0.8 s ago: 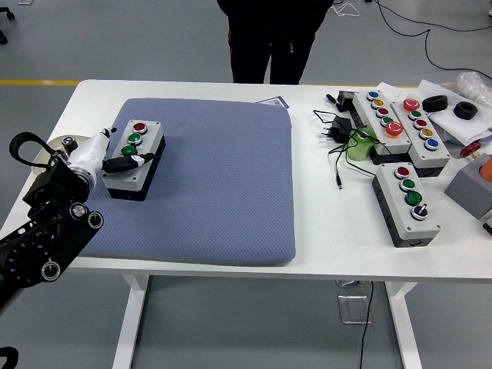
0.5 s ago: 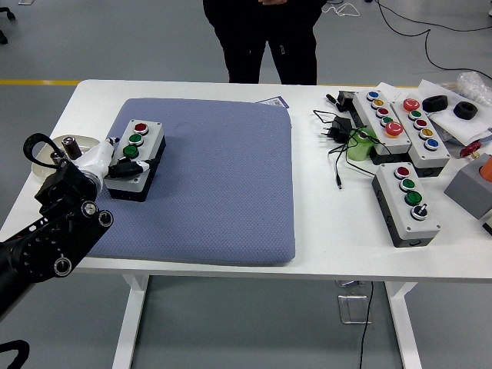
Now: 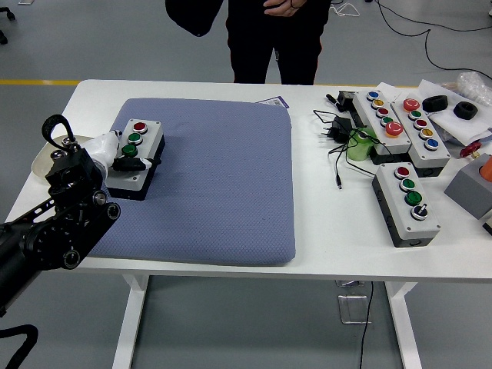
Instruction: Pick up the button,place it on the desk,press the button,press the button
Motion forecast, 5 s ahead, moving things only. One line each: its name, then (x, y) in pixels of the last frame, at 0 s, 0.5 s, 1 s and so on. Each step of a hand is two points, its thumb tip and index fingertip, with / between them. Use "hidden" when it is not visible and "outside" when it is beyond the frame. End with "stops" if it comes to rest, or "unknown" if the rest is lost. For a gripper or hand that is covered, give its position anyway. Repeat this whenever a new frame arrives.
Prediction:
grey push-button box: (135, 160) (133, 159) (129, 159) (130, 157) (147, 157) (175, 168) (203, 186) (212, 195) (213, 196) (205, 198) (192, 193)
left robot hand: (160, 161)/(121, 134) (157, 164)/(118, 136) (152, 167)/(113, 140) (149, 166)/(112, 141) (161, 164)/(128, 138) (184, 179)/(161, 146) (205, 200)/(195, 160) (212, 212)/(208, 168) (213, 212)/(210, 169) (208, 210)/(207, 169) (206, 196)/(214, 142)
human hand on the left: outside outside outside (232, 34)/(226, 41) (217, 37)/(211, 43) (213, 35)/(206, 40) (219, 35)/(212, 40) (226, 33)/(219, 38) (228, 30)/(220, 35) (217, 28)/(212, 34) (183, 13)/(189, 23)
human hand on the right: (264, 5)/(265, 12) (306, 35)/(304, 47) (339, 56)/(336, 67) (351, 59)/(350, 67) outside outside outside outside outside outside outside

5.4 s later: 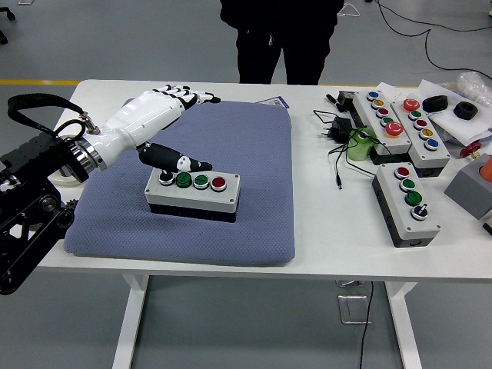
left robot hand: (211, 167)/(220, 100) (187, 171)/(205, 143) (181, 179)/(201, 171) (183, 185)/(201, 179) (188, 183)/(205, 176) (196, 181)/(215, 173) (201, 190)/(220, 183) (198, 182)/(218, 173) (165, 118)/(157, 92) (102, 82)/(97, 57) (54, 64)/(72, 68)

